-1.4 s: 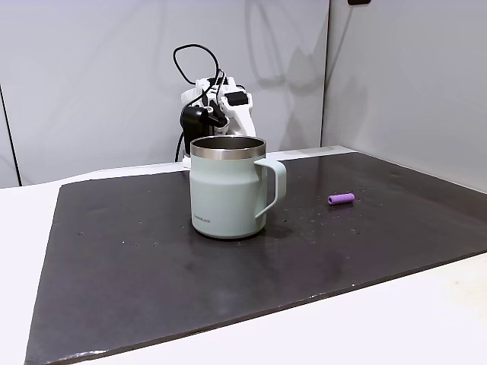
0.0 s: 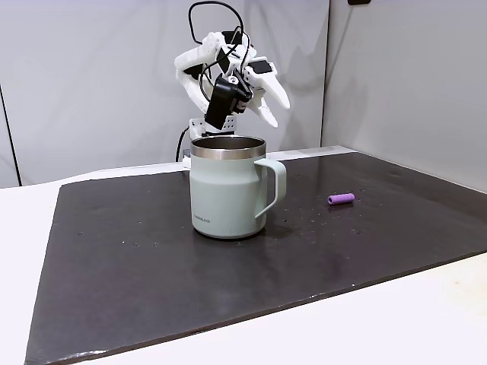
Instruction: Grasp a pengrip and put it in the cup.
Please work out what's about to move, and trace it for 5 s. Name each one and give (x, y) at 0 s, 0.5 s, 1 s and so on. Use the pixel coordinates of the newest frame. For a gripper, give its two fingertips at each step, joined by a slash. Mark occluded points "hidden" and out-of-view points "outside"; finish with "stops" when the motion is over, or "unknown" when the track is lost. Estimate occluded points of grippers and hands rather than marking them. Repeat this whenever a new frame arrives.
purple pen grip: (341, 198) (341, 198) (341, 198) (341, 198) (341, 198) (339, 197) (347, 154) (345, 79) (304, 62) (247, 68) (235, 108)
white robot gripper: (288, 107)/(276, 126) (310, 117)/(294, 129) (343, 138)/(324, 143) (347, 180)/(327, 175) (350, 203)/(333, 195) (342, 201)/(335, 197) (348, 157)/(342, 154) (346, 81)/(339, 78) (305, 63)/(301, 62) (247, 69)/(245, 67) (232, 52)/(231, 76)

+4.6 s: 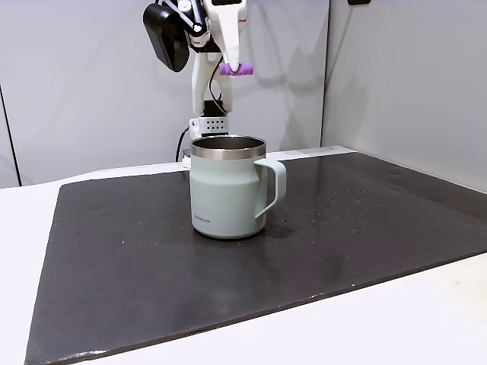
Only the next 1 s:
purple pen grip: (236, 69) (234, 117) hidden
white robot gripper: (235, 70)/(234, 68) (231, 47)/(231, 78) (229, 24)/(228, 78)

